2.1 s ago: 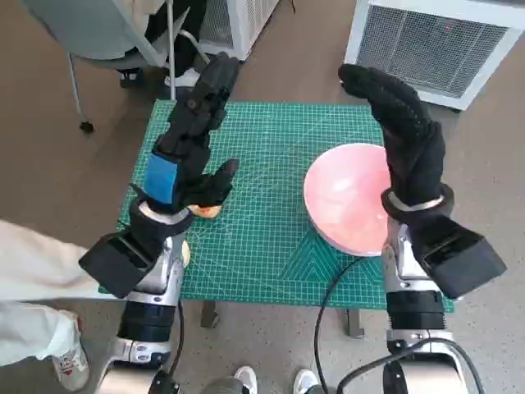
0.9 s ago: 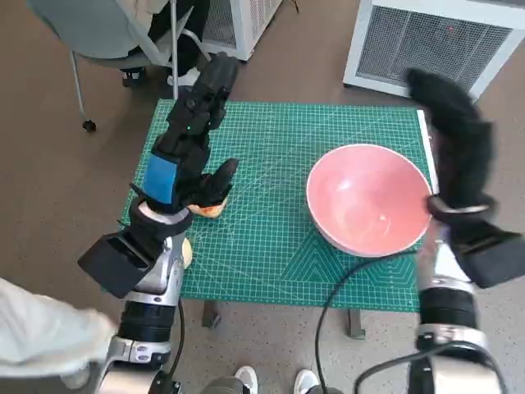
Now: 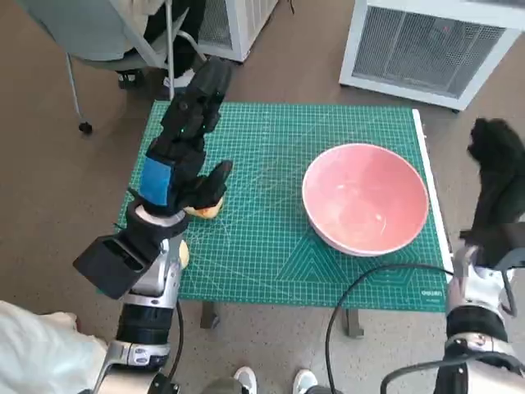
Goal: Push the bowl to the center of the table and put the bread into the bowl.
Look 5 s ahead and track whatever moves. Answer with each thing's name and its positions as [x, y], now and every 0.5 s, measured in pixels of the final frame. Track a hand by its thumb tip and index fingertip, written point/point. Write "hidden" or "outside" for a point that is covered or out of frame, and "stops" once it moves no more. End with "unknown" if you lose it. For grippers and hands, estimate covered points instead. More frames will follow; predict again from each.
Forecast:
pink bowl: [366, 199] [366, 199] [363, 199] [340, 195] [317, 192] [301, 190] stops
left robot hand: [229, 163]/[227, 62] [226, 161]/[224, 62] [225, 161]/[221, 60] [218, 164]/[214, 65] [210, 167]/[207, 71] [204, 170]/[200, 77] [190, 171]/[184, 79] [175, 169]/[175, 84] [168, 174]/[181, 101] [171, 194]/[199, 134] [171, 197]/[203, 148]
right robot hand: [522, 152]/[482, 121] [498, 159]/[453, 145] [460, 163]/[425, 154] [432, 145]/[399, 140] [404, 127]/[374, 126] [382, 112]/[354, 114] [395, 87]/[360, 80] [408, 86]/[344, 58] [406, 110]/[315, 64] [395, 131]/[304, 84] [397, 138]/[302, 89]

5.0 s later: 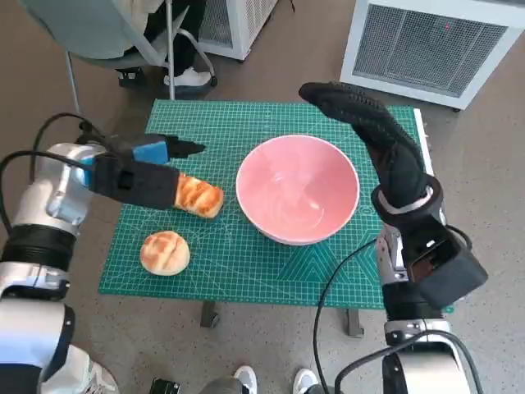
oblong striped bread: [194, 195] [194, 195] [194, 195] [194, 195] [194, 195] [184, 191] [178, 156] [208, 153] [248, 160] [287, 167] [287, 174]
left robot hand: [171, 197]/[203, 148] [175, 200]/[209, 158] [180, 204]/[217, 167] [185, 208]/[222, 179] [187, 210]/[224, 190] [177, 208]/[214, 191] [169, 174]/[206, 147] [199, 170]/[238, 142] [237, 176]/[279, 149] [275, 182]/[321, 156] [275, 187]/[318, 163]
right robot hand: [397, 138]/[302, 89] [399, 138]/[307, 87] [401, 139]/[313, 87] [406, 141]/[318, 88] [411, 144]/[322, 90] [412, 144]/[325, 91] [413, 145]/[325, 91] [418, 147]/[332, 90] [425, 149]/[341, 89] [432, 151]/[349, 87] [439, 154]/[358, 88]

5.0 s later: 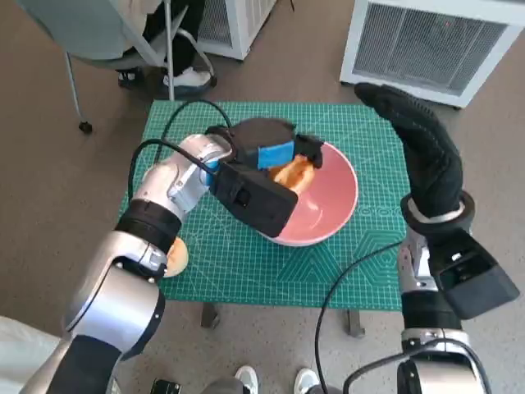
oblong striped bread: [287, 174] [287, 199] stops
round bread bun: [166, 253] [166, 253] [166, 253] [166, 253] [166, 253] [166, 253] [166, 253] [166, 253] [167, 244] [169, 229] [196, 166]
left robot hand: [275, 187]/[318, 163] [273, 192]/[333, 145] [259, 197]/[321, 135] [188, 218]/[244, 146] [143, 251]/[193, 181] [137, 266]/[185, 199] [146, 277]/[189, 216] [153, 276]/[198, 228] [157, 264]/[198, 224] [160, 248]/[195, 213] [180, 187]/[221, 149]
right robot hand: [439, 154]/[358, 88] [436, 154]/[355, 89] [432, 154]/[352, 90] [432, 154]/[351, 90] [428, 154]/[346, 91] [427, 154]/[345, 90] [429, 154]/[346, 90] stops

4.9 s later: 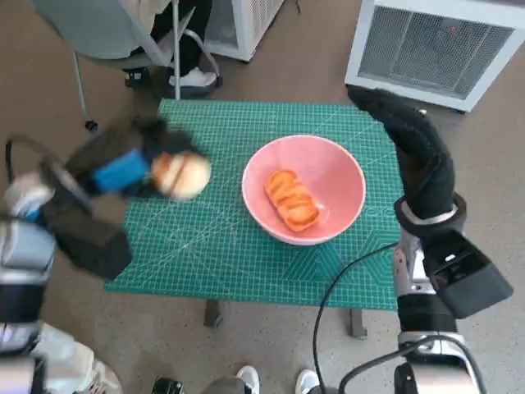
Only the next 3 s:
round bread bun: [181, 174] [257, 134] [308, 140] [303, 181] [318, 183] stops
left robot hand: [166, 195]/[204, 158] [240, 156]/[287, 116] [296, 162]/[337, 126] [294, 190]/[332, 154] [294, 183]/[340, 136] [308, 153]/[327, 84] [285, 130]/[273, 44]
right robot hand: [431, 154]/[349, 91] [431, 156]/[348, 94] [435, 154]/[352, 94] [437, 154]/[355, 89] [440, 155]/[357, 90] [454, 145]/[362, 82] [458, 121]/[365, 55]

